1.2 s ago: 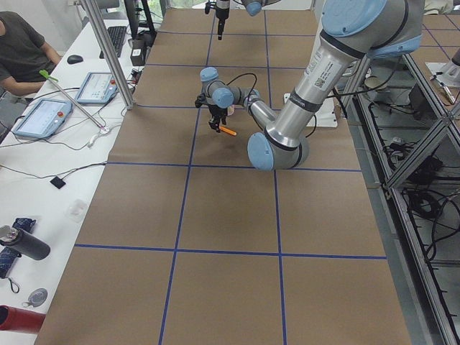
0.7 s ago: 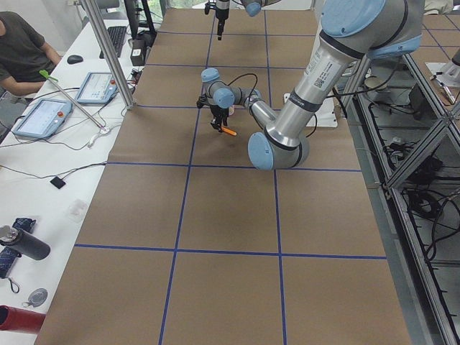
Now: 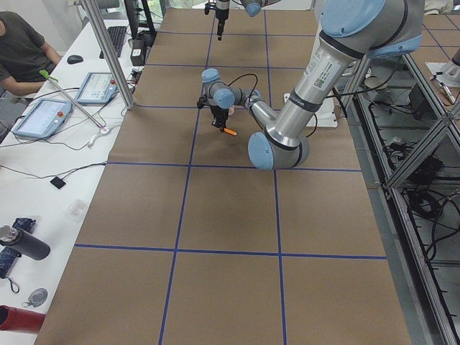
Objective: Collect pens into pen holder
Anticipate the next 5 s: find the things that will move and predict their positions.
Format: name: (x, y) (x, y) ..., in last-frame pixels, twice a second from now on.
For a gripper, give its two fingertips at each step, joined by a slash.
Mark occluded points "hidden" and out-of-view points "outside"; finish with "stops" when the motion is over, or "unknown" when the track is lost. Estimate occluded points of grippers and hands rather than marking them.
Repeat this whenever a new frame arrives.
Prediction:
orange marker pen: (225, 129) (220, 116) (214, 103) (212, 93) (215, 90) (219, 86) (221, 86) (223, 87) (224, 88) (225, 98) (226, 101)
robot's left gripper: (222, 132)/(225, 129) (222, 127)/(223, 125) (212, 107)/(213, 105) (209, 92)/(210, 90) (213, 78)/(214, 76) (218, 83)/(219, 81) (218, 86)/(219, 84) (219, 86)/(220, 84) (221, 87)/(222, 85) stops

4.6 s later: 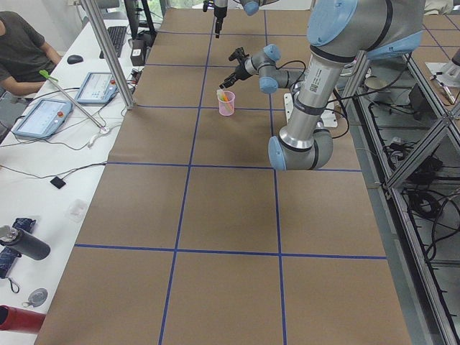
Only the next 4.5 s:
robot's left gripper: (220, 87)/(225, 82) (217, 96)/(223, 90) (205, 134)/(210, 126) (194, 170)/(201, 157) (190, 224)/(197, 203) (184, 247)/(191, 222) (189, 245)/(195, 220) (196, 248)/(203, 223) stops
robot's right gripper: (217, 40)/(220, 32) (216, 37)/(218, 29) (212, 30)/(214, 22) (211, 19)/(212, 12) (214, 11)/(215, 7) stops

